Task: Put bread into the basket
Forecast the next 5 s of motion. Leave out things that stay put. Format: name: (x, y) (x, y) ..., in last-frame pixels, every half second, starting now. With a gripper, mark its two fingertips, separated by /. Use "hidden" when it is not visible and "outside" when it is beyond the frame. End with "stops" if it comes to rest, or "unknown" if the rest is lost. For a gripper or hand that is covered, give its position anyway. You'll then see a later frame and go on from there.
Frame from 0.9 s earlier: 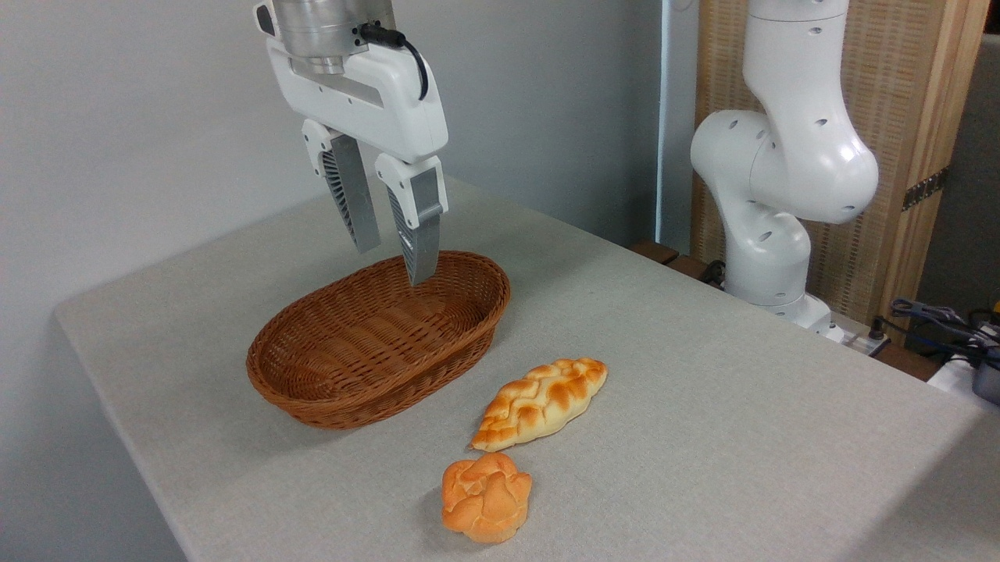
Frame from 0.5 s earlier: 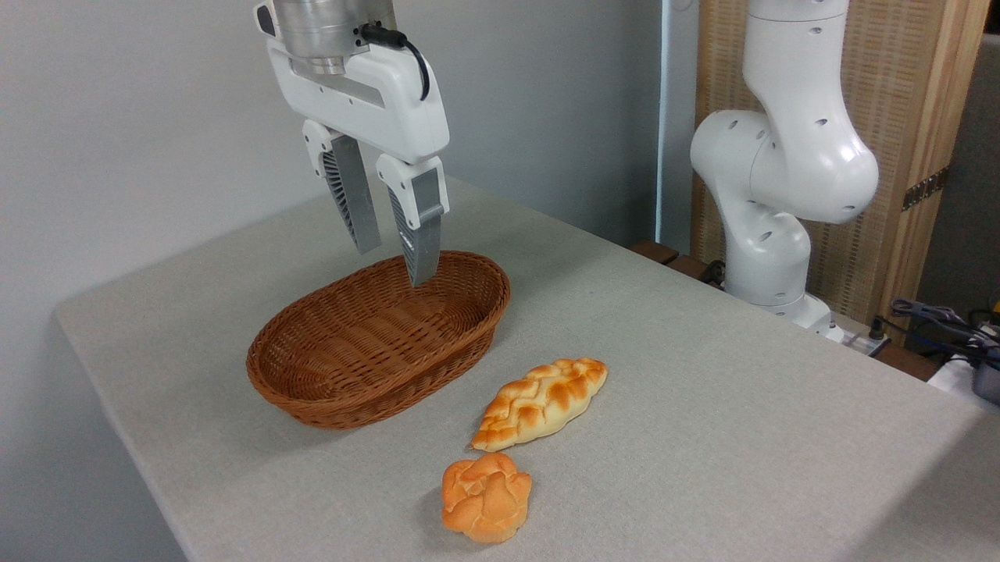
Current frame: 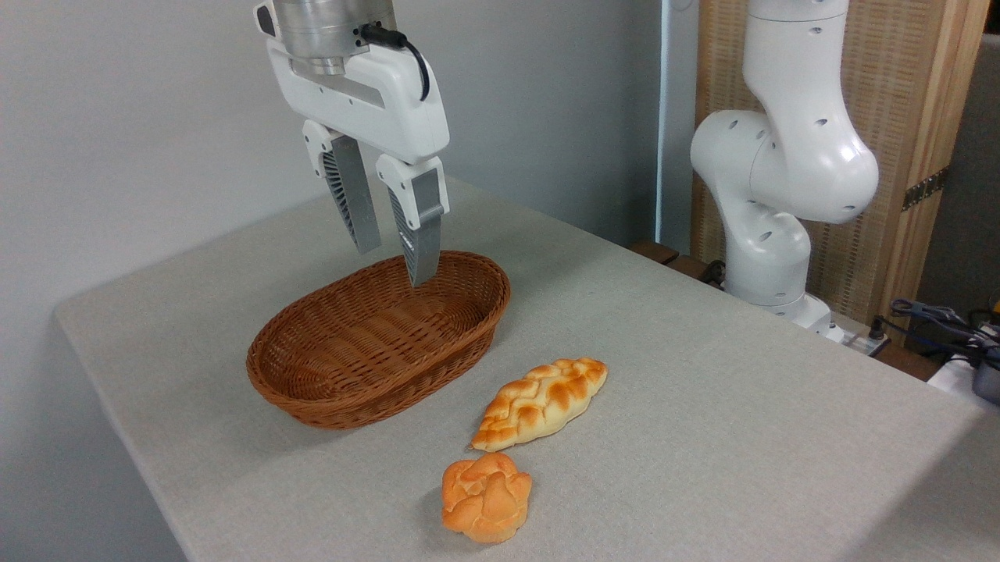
long braided bread: (539, 403) (539, 403) (539, 403) (539, 403) (539, 403) (539, 403) (533, 402) (491, 357) (409, 299) (363, 318) (355, 328)
white two-finger gripper: (369, 250)/(420, 283) (394, 269)/(444, 306) (463, 334)/(507, 381) (500, 355)/(541, 403) (516, 370)/(554, 414) (520, 381)/(552, 418) (518, 384)/(546, 418) (483, 341)/(503, 365) (401, 287)/(418, 304) (353, 309)/(373, 328) (347, 318)/(368, 340)

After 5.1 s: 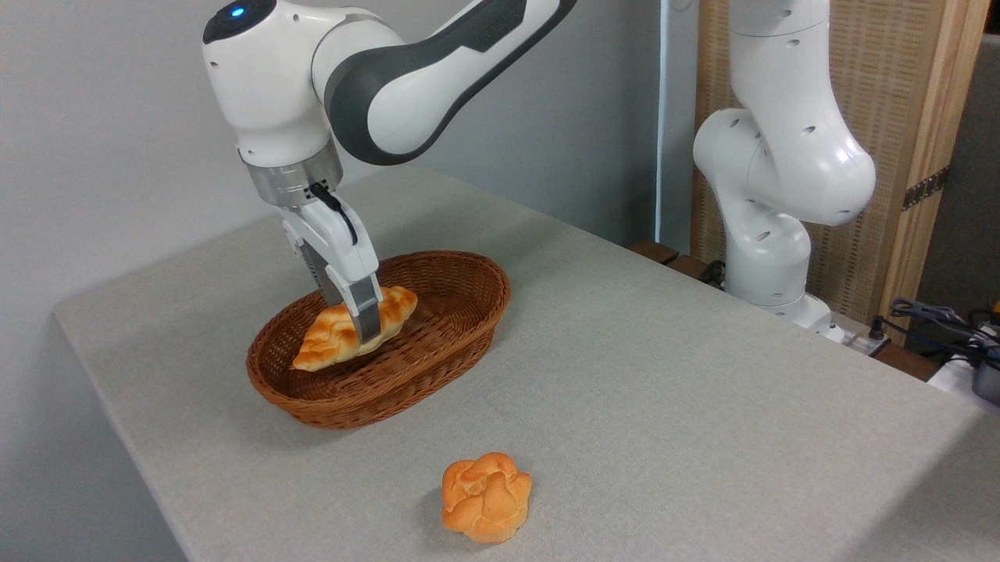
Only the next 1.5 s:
long braided bread: (355, 328) (364, 350) stops
white two-finger gripper: (347, 318)/(369, 340) (334, 304)/(367, 339) (331, 262)/(380, 298) (357, 263)/(406, 298)

